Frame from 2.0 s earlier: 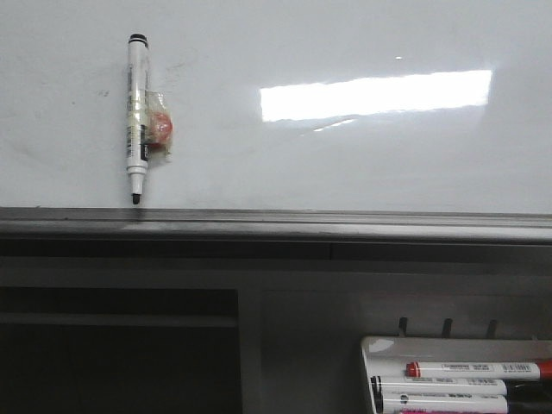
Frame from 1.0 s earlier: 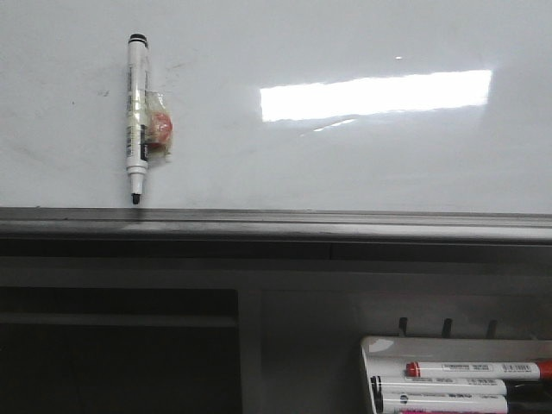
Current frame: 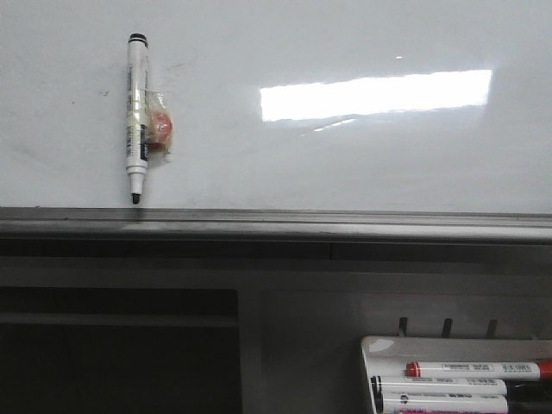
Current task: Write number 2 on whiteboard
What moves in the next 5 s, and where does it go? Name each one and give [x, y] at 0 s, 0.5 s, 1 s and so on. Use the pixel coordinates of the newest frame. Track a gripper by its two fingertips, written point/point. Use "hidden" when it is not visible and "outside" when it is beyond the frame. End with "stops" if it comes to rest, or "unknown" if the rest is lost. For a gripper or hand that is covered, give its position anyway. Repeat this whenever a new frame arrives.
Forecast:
white marker with taped red magnet: [140, 119] [140, 119] [140, 119] [140, 119] [140, 119] [164, 91] [169, 3] [126, 9] [131, 12] stops
black robot gripper: outside outside outside [107, 90]/[45, 109] [173, 152]/[117, 162] [160, 132]/[136, 136] [155, 41]/[133, 39] [90, 57]/[71, 50] [93, 64]/[74, 55] [93, 63]/[74, 55] [98, 60]/[78, 53]

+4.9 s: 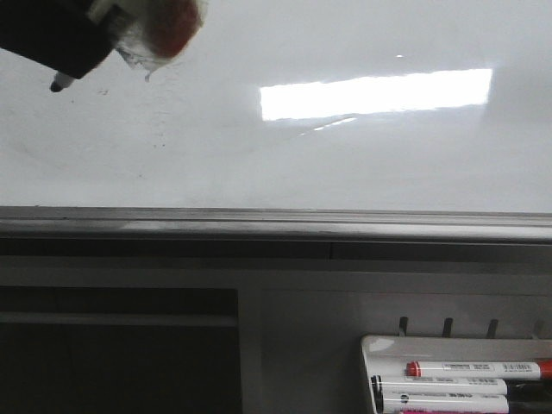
white marker with taped red magnet: [131, 10] [145, 14] [207, 11] [269, 8] [329, 20] [385, 53] [442, 87] [550, 69] hidden hidden hidden
black robot gripper: [93, 63]/[74, 55] [119, 47]/[93, 45] outside outside outside outside [443, 84]/[457, 88] outside outside outside outside

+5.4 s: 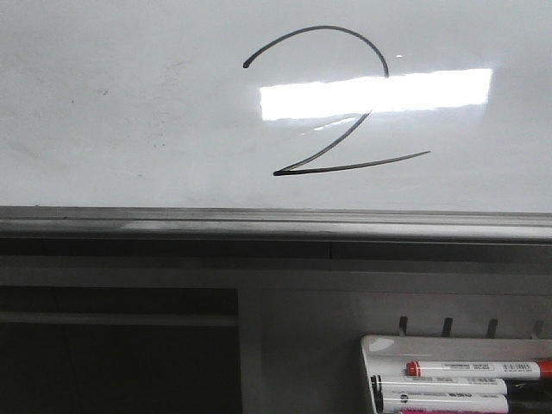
white marker with taped red magnet: hidden hidden [181, 17] [185, 23] [188, 32] [189, 41] stops
black robot gripper: outside outside [187, 57]/[159, 62] [192, 63]/[164, 69] [199, 73]/[171, 79] [208, 83]/[179, 89] [221, 81]/[183, 91] [231, 67]/[165, 85] [185, 0]/[119, 12] outside outside

